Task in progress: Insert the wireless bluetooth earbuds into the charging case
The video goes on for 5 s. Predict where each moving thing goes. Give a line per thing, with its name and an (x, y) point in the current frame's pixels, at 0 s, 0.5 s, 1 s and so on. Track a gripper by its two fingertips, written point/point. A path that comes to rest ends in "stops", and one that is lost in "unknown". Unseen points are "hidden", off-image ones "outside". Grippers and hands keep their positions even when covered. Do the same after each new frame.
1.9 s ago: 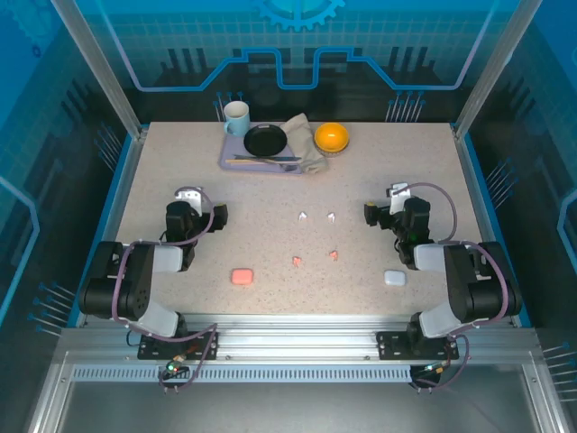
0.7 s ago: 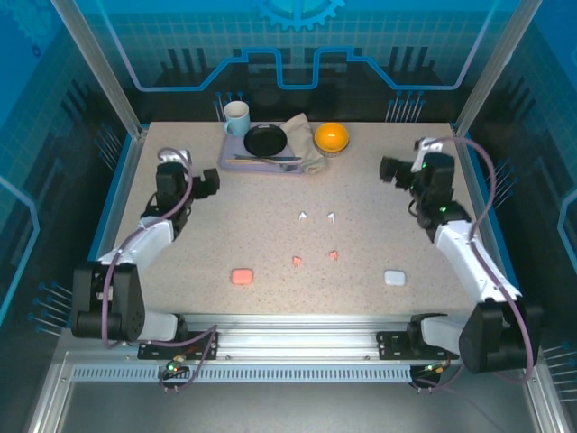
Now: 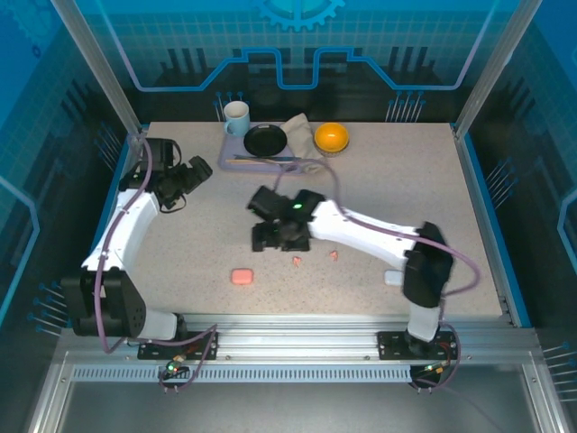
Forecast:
pink earbud charging case: (242, 276) (242, 276) (242, 276) (242, 276) (242, 276) (246, 272) (266, 226) (276, 201) (272, 194) (267, 195) (267, 196)
robot's left gripper: (179, 193)/(204, 173) (156, 204)/(175, 179) (162, 209)/(180, 183) (163, 207)/(181, 182) (164, 206)/(181, 180) (166, 206)/(183, 180) (182, 226)/(196, 199) (220, 230)/(230, 213) (244, 219)/(257, 208) (257, 206)/(268, 199) (261, 202)/(270, 197)
robot's right gripper: (263, 245)/(294, 245) (228, 272)/(259, 269) (226, 275)/(256, 273) (230, 278)/(257, 276) (231, 278)/(255, 277) (236, 276)/(256, 274) (253, 226)/(273, 229) (273, 191)/(289, 201) (262, 185)/(275, 199) (260, 190)/(272, 204) (258, 190)/(271, 203)

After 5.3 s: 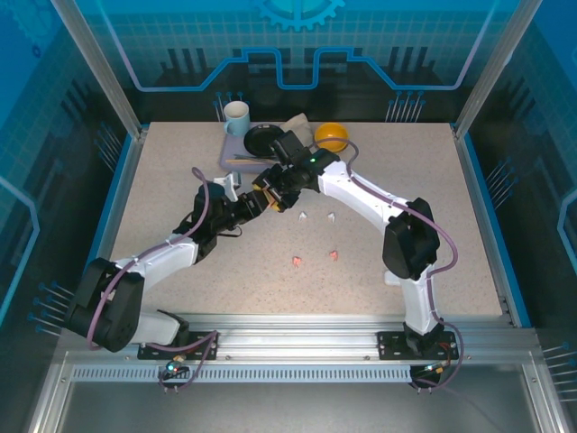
pink earbud charging case: (267, 197) (268, 196) (271, 195) (273, 195) (273, 196) (275, 194) (276, 191) (277, 189) (278, 187) (280, 186) (287, 190)
robot's left gripper: (263, 200)/(269, 197) (265, 199)/(269, 197) (267, 194)/(270, 193) (272, 199)/(275, 198) (271, 200)/(274, 199) (272, 197)/(275, 196) (273, 195)/(276, 194) (275, 193)/(277, 192) (276, 191)/(279, 191) (275, 192)/(282, 189) (269, 180)/(279, 179)
robot's right gripper: (258, 190)/(271, 204) (259, 183)/(278, 204) (299, 184)/(319, 190) (283, 195)/(299, 195) (280, 195)/(295, 196) (296, 198)/(311, 200) (292, 195)/(299, 197) (284, 194)/(289, 195) (283, 193)/(285, 194) (285, 194)/(285, 194) (295, 187)/(295, 187)

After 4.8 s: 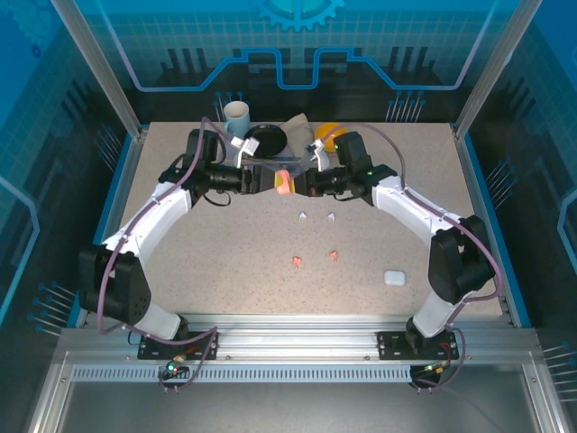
pink earbud charging case: (283, 182) (293, 201) (288, 212) (289, 211) (289, 210) (289, 208) (290, 207) (288, 206) (274, 212) (255, 205) (259, 202)
robot's left gripper: (272, 184)/(282, 182) (270, 193)/(280, 191) (280, 208)/(287, 205) (282, 210)/(287, 208) (283, 212)/(287, 210) (285, 213)/(287, 211) (286, 212)/(287, 211) (286, 209)/(288, 208) (272, 216)/(276, 219) (256, 210)/(261, 214) (259, 207)/(263, 210)
robot's right gripper: (291, 188)/(291, 188) (303, 201)/(303, 201) (297, 210)/(297, 210) (297, 209)/(297, 209) (297, 208)/(297, 208) (296, 206)/(296, 206) (296, 205)/(296, 205) (302, 188)/(315, 180) (326, 186)/(346, 189) (317, 227)/(340, 231) (304, 246)/(327, 249)

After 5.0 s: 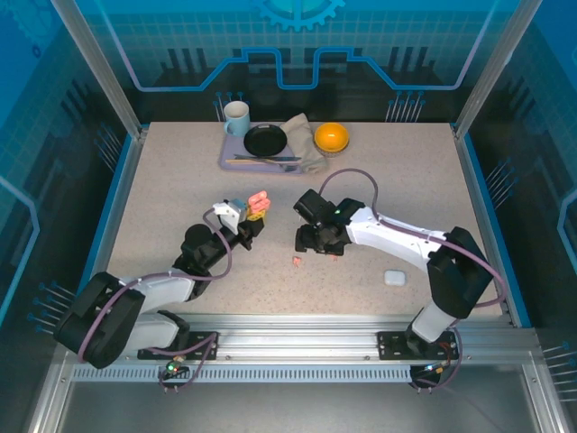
pink earbud charging case: (259, 202) (258, 199) (272, 201) (289, 187) (293, 199) (293, 200) (293, 199) (293, 201) (294, 201) (286, 206) (269, 213)
robot's left gripper: (259, 207)/(264, 210) (258, 203)/(263, 207) (272, 206)/(275, 211) (287, 192)/(289, 193) (290, 205)/(290, 205) (290, 205)/(291, 205) (290, 205)/(291, 205) (290, 207)/(291, 206) (291, 207)/(292, 207) (283, 214)/(285, 216) (269, 216)/(273, 220)
robot's right gripper: (304, 246)/(327, 249) (299, 249)/(322, 250) (319, 186)/(333, 185) (311, 185)/(319, 184) (309, 187)/(314, 187) (303, 194)/(307, 194) (301, 197)/(304, 196) (302, 200)/(303, 200) (301, 200)/(303, 200) (321, 191)/(333, 193) (310, 238)/(332, 241)

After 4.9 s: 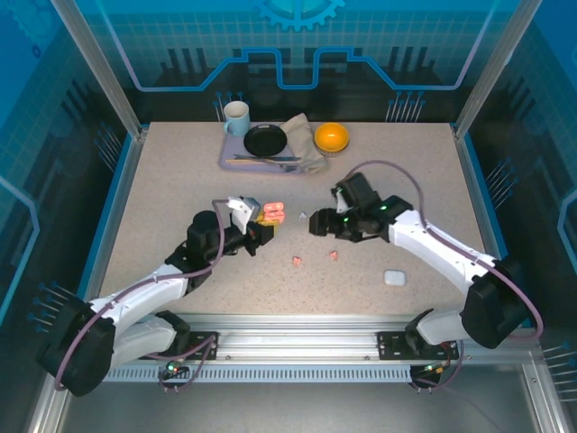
pink earbud charging case: (273, 213) (254, 211) (266, 210) (285, 198) (294, 203) (295, 205) (295, 206) (295, 203) (296, 198) (298, 194) (311, 185)
robot's left gripper: (272, 217)/(276, 221) (255, 216)/(260, 219) (265, 216)/(269, 220) (285, 202)/(287, 206) (292, 210)/(292, 212) (292, 212)/(292, 213) (292, 212)/(292, 213) (291, 211)/(291, 213) (292, 210)/(291, 211) (289, 205)/(289, 214) (261, 177)/(279, 195)
robot's right gripper: (314, 228)/(334, 231) (298, 251)/(321, 255) (305, 225)/(328, 230) (319, 186)/(335, 185) (312, 187)/(320, 185) (309, 197)/(314, 195) (301, 206)/(305, 205) (303, 204)/(303, 204) (305, 202)/(305, 202) (307, 195)/(307, 195) (322, 187)/(322, 187)

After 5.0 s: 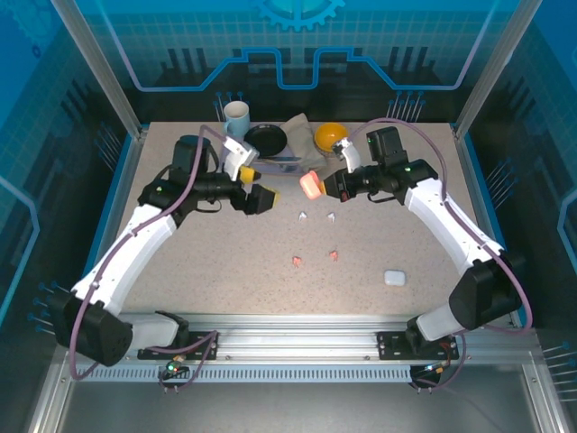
pink earbud charging case: (311, 185) (320, 180) (313, 180) (307, 179) (302, 184) (300, 191) (291, 203) stops
robot's left gripper: (260, 176)/(278, 194) (224, 156)/(255, 170) (221, 147)/(253, 160) (213, 133)/(248, 145) (257, 169)/(276, 182) (274, 188)/(283, 196) (278, 196)/(285, 200) (282, 202)/(287, 205) (284, 206)/(287, 207) stops
robot's right gripper: (322, 187)/(322, 187) (333, 182)/(333, 182) (323, 181)/(323, 181) (324, 176)/(324, 176) (313, 181)/(313, 181) (312, 188)/(312, 188) (303, 197)/(303, 197) (300, 198)/(300, 198) stops

